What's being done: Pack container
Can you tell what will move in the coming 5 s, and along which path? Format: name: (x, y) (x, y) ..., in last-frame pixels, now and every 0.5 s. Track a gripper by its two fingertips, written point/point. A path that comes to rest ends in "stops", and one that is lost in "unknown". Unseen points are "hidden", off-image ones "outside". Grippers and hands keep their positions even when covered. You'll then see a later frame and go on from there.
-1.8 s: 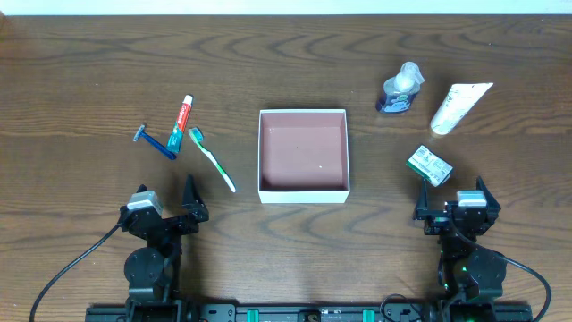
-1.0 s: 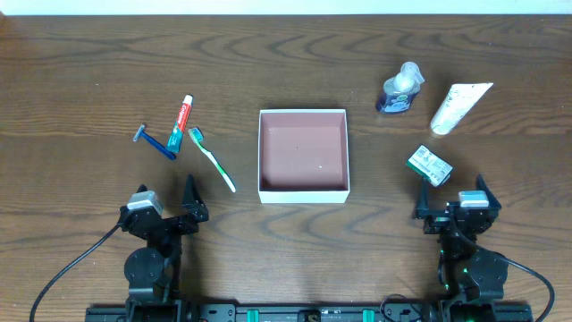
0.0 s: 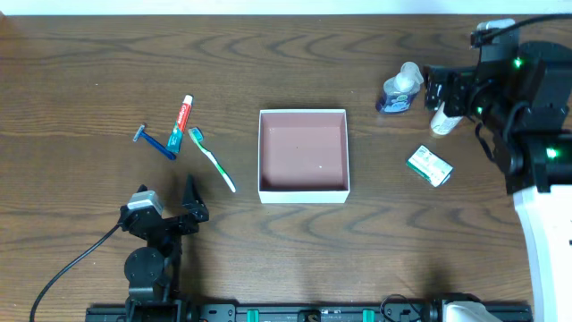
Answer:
white lotion tube: (458, 106) (458, 106) (457, 107) (456, 108) (463, 106) (478, 87) (398, 50) (306, 82) (285, 107) (282, 112) (277, 113)
robot's right gripper: (427, 66)/(481, 64) (476, 67)/(513, 98) (469, 69)/(489, 93) (462, 87)/(474, 101) (475, 92)/(475, 92) (530, 55)/(530, 55) (433, 26)/(433, 26) (313, 66)/(313, 66) (289, 91)/(289, 91) (284, 95)/(284, 95) (277, 95)/(277, 95)

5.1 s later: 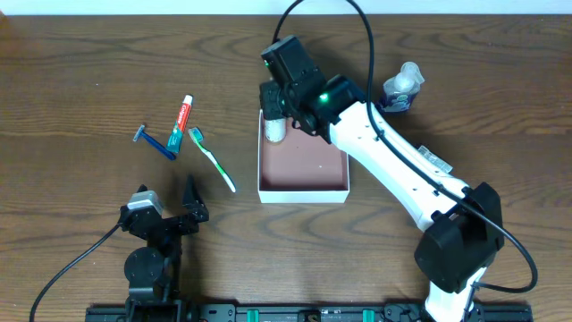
blue soap pump bottle: (399, 90) (399, 90) (399, 90) (399, 90) (399, 90) (399, 90) (401, 94) (404, 99) (393, 95) (331, 80) (321, 90)
robot's right gripper: (269, 95)/(277, 94) (259, 97)/(277, 98) (256, 95)/(276, 100) (264, 72)/(285, 75) (418, 27)/(451, 38) (400, 64)/(431, 62) (396, 82)/(417, 78) (404, 78)/(408, 77) (406, 59)/(412, 57) (328, 55)/(335, 51) (310, 82)/(316, 79)

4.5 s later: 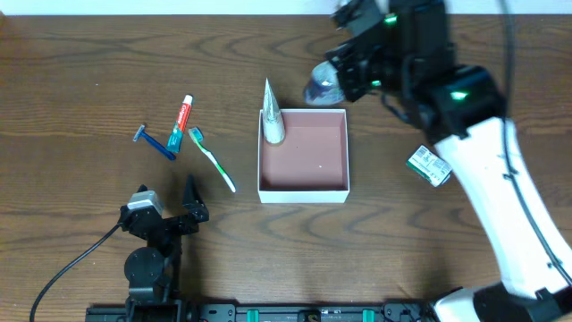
blue soap pump bottle: (331, 80) (321, 90) (311, 100) (301, 110) (307, 113) (300, 113) (301, 115) stops
white box with pink interior: (304, 156) (305, 155) (306, 154) (307, 153) (310, 150) (312, 147) (312, 147) (312, 147) (312, 147) (310, 148) (305, 151)
robot's right gripper: (328, 55)/(335, 51) (310, 82)/(316, 79) (292, 89)/(298, 87) (290, 89)/(296, 86) (296, 93)/(301, 90) (286, 97)/(299, 89) (281, 96)/(303, 81) (377, 89)/(406, 85) (377, 150)/(403, 151) (362, 160)/(387, 160) (350, 167)/(375, 165)

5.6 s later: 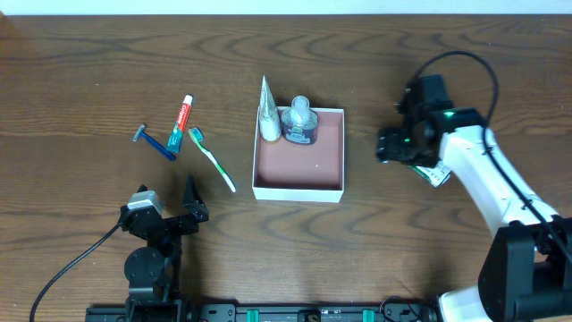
green and white soap packet: (430, 165) (430, 165) (430, 165) (428, 165) (425, 163) (426, 138) (400, 111) (347, 119) (334, 124) (328, 138) (328, 141)
robot's right gripper: (378, 152)/(409, 157) (425, 148)/(463, 169) (421, 132)/(462, 141) (404, 161)/(442, 165) (411, 166)/(432, 169) (415, 140)/(434, 143) (387, 109)/(405, 109) (327, 118)/(346, 120) (323, 122)/(341, 127) (317, 123)/(342, 128) (337, 111)/(369, 119)

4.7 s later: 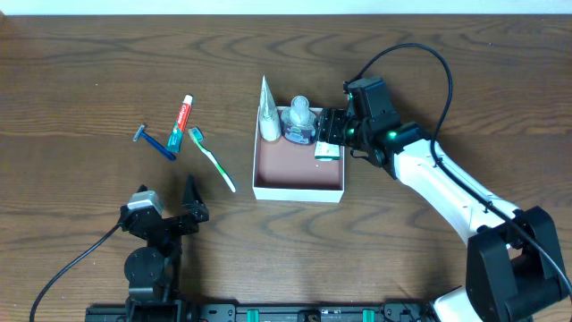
blue razor: (154, 142) (154, 142) (154, 142) (154, 142) (154, 142) (154, 142) (154, 142) (154, 142) (149, 148) (149, 148) (138, 127)
robot's left gripper: (145, 185)/(189, 177) (145, 185)/(189, 177) (145, 185)/(189, 177) (135, 190)/(181, 177) (132, 143)/(180, 126) (143, 151)/(168, 119) (154, 169)/(174, 143) (145, 170)/(161, 145) (148, 164)/(158, 150) (152, 157)/(153, 156) (141, 126)/(142, 125)
robot's right gripper: (316, 122)/(342, 127) (407, 77)/(449, 98) (493, 94)/(527, 128) (485, 96)/(519, 129) stops

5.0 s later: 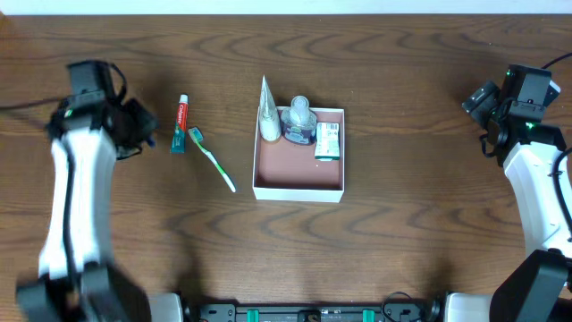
blue razor: (138, 127) hidden hidden (304, 182) hidden hidden (303, 179) stops
Colgate toothpaste tube: (181, 124) (181, 124) (181, 124) (181, 124) (181, 124) hidden hidden (181, 124) (182, 124) (182, 119) (202, 108)
robot's left gripper: (141, 126)/(142, 125) (250, 122)/(251, 123) (308, 170)/(308, 171) (302, 167)/(301, 173) (309, 159)/(308, 180) (239, 120)/(265, 152) (117, 64)/(175, 68) (150, 113)/(191, 110) (165, 120)/(202, 121) (184, 121)/(185, 121) (173, 63)/(174, 64)

